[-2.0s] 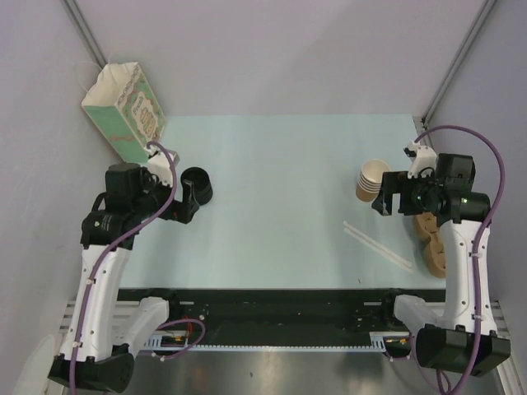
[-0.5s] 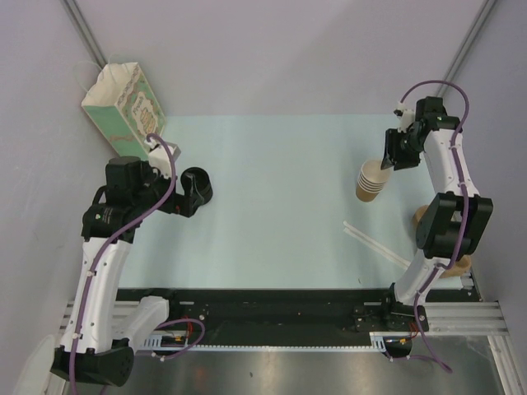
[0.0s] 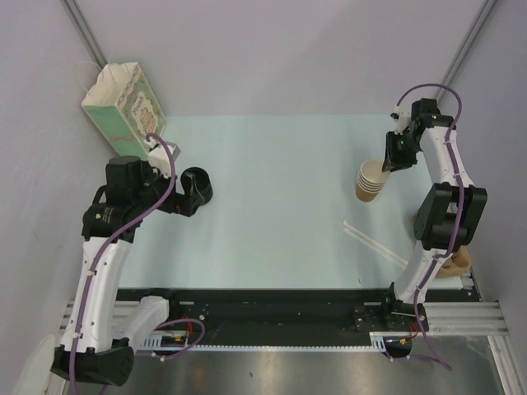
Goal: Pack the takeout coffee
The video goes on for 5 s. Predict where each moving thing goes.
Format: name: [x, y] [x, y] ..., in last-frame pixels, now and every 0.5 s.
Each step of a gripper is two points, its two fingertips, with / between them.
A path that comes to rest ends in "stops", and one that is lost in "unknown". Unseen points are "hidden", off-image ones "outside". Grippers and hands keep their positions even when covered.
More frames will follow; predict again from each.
brown paper cup: [373, 177] [371, 174] [375, 160] [363, 150] [301, 194] [273, 233] stops
robot's left gripper: [175, 190]/[202, 198] [175, 189]/[202, 197] [176, 189]/[203, 197] [177, 189]/[204, 198] [174, 186]/[201, 194] [174, 190]/[198, 194] [175, 190]/[198, 193] [164, 182]/[190, 183] [164, 177]/[179, 176] [170, 177]/[186, 177] [177, 180]/[188, 180]
robot's right gripper: [383, 170]/[388, 170] [387, 168]/[387, 168] [391, 156]/[391, 156] [389, 142]/[389, 142] [308, 181]/[308, 181] [276, 222]/[276, 222] [276, 220]/[277, 219] [273, 220]/[283, 209] [285, 199]/[297, 189] stops

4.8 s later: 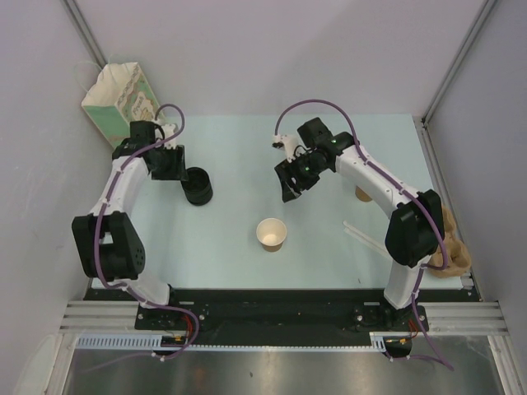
black cup lid: [195, 179] [195, 179] [195, 175] [197, 169] [216, 176] [232, 179] [234, 170] [236, 169] [240, 168] [249, 162] [266, 153]
robot's left gripper: [173, 178]/[187, 178] [181, 181]/[188, 181] [185, 181]/[185, 181] [184, 167]/[184, 167] [220, 174]/[220, 174] [223, 170]/[223, 170] [224, 161]/[224, 161] [226, 164]/[226, 164] [229, 161]/[229, 161] [221, 159]/[239, 168] [208, 151]/[228, 162]
robot's right gripper: [284, 200]/[296, 190] [285, 199]/[296, 190] [285, 199]/[297, 190] [289, 195]/[300, 187] [299, 166]/[309, 157] [282, 187]/[288, 174] [265, 183]/[272, 169] [247, 172]/[257, 157] [243, 169]/[251, 160] [251, 162]/[253, 160] [276, 151]/[278, 147]

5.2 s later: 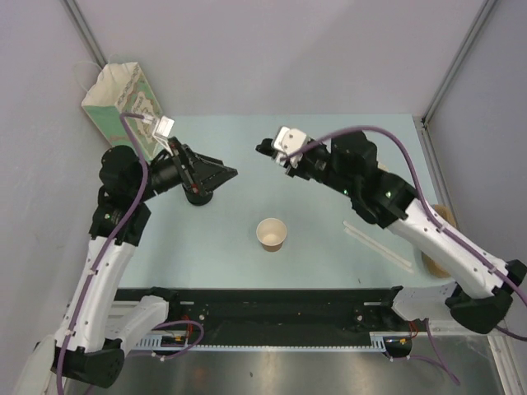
black cup lid: [273, 149] [260, 170] [260, 185] [263, 202] [270, 235] [265, 260] [263, 270] [262, 271] [256, 227] [229, 171] [216, 157]
robot's left gripper: [222, 161]/[235, 169] [236, 178]/[232, 183] [233, 181]/[229, 185] [237, 185]/[235, 189] [238, 198]/[235, 210] [255, 235]/[249, 245] [264, 263]/[259, 269] [264, 273]/[262, 274] [260, 227]/[258, 229] [236, 161]/[238, 163] [212, 150]/[215, 149]
robot's right gripper: [279, 149]/[282, 143] [263, 166]/[265, 162] [263, 183]/[264, 181] [261, 199]/[262, 198] [273, 235]/[274, 234] [266, 261]/[266, 261] [264, 274]/[263, 274] [264, 275]/[263, 275] [278, 239]/[277, 232] [306, 153]/[331, 122] [286, 139]/[302, 135]

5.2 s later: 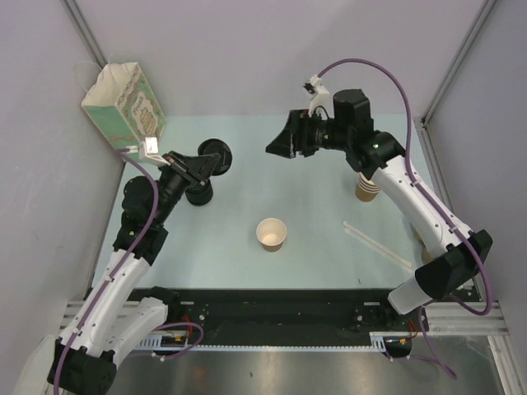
black cup lid: [215, 157] [213, 156] [215, 159] [216, 161] [216, 162] [218, 163] [227, 169] [256, 193] [266, 222] [274, 227] [275, 223]
robot's left gripper: [214, 154]/[217, 153] [212, 153]/[215, 152] [214, 157]/[216, 156] [215, 159]/[218, 158] [215, 159]/[218, 158] [216, 161]/[219, 160] [212, 168]/[223, 162] [202, 188]/[222, 186] [207, 199]/[226, 198] [212, 208]/[229, 206] [217, 207]/[232, 207]
robot's right gripper: [266, 149]/[279, 146] [239, 152]/[247, 151] [232, 152]/[239, 152] [230, 156]/[236, 156] [230, 161]/[234, 162] [231, 162]/[231, 162] [243, 163]/[243, 163] [281, 178]/[282, 178] [275, 212]/[275, 212] [282, 217]/[282, 217] [281, 211]/[281, 211]

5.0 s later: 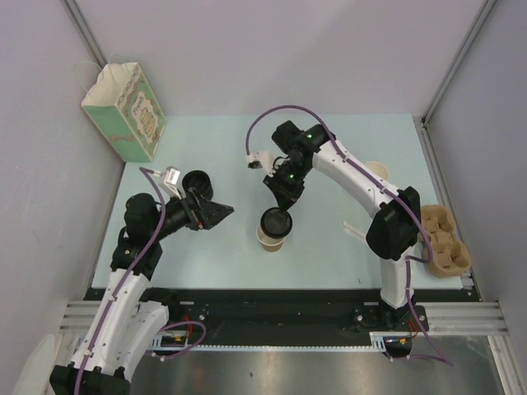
robot's left gripper: [217, 207]/[232, 207] [219, 207]/[232, 207] [219, 209]/[231, 210] [219, 210]/[231, 212] [219, 211]/[231, 212] [219, 211]/[231, 212] [219, 212]/[231, 213] [220, 213]/[232, 214] [220, 213]/[232, 214] [221, 214]/[232, 215] [233, 218]/[241, 219]
robot's right gripper: [282, 212]/[282, 211] [275, 210]/[275, 209] [273, 215]/[273, 215] [273, 215]/[274, 215] [272, 214]/[272, 214] [275, 216]/[276, 216] [277, 217]/[277, 216] [275, 219]/[275, 218] [274, 221]/[275, 217] [269, 221]/[274, 203] [296, 209]/[304, 192]

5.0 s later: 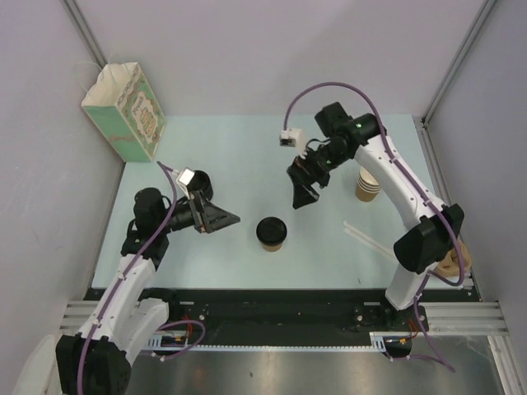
robot's left gripper: [231, 217]/[239, 218] [258, 228]/[258, 228] [268, 228]/[268, 228] [268, 229]/[268, 229] [268, 228]/[268, 228] [268, 227]/[268, 227] [268, 227]/[268, 227] [268, 227]/[268, 227] [268, 227]/[268, 227] [269, 227]/[269, 227] [272, 225]/[272, 225]
robot's right gripper: [294, 207]/[301, 189] [283, 227]/[286, 226] [273, 228]/[275, 227] [272, 231]/[274, 231] [272, 231]/[274, 231] [282, 231]/[284, 230] stops

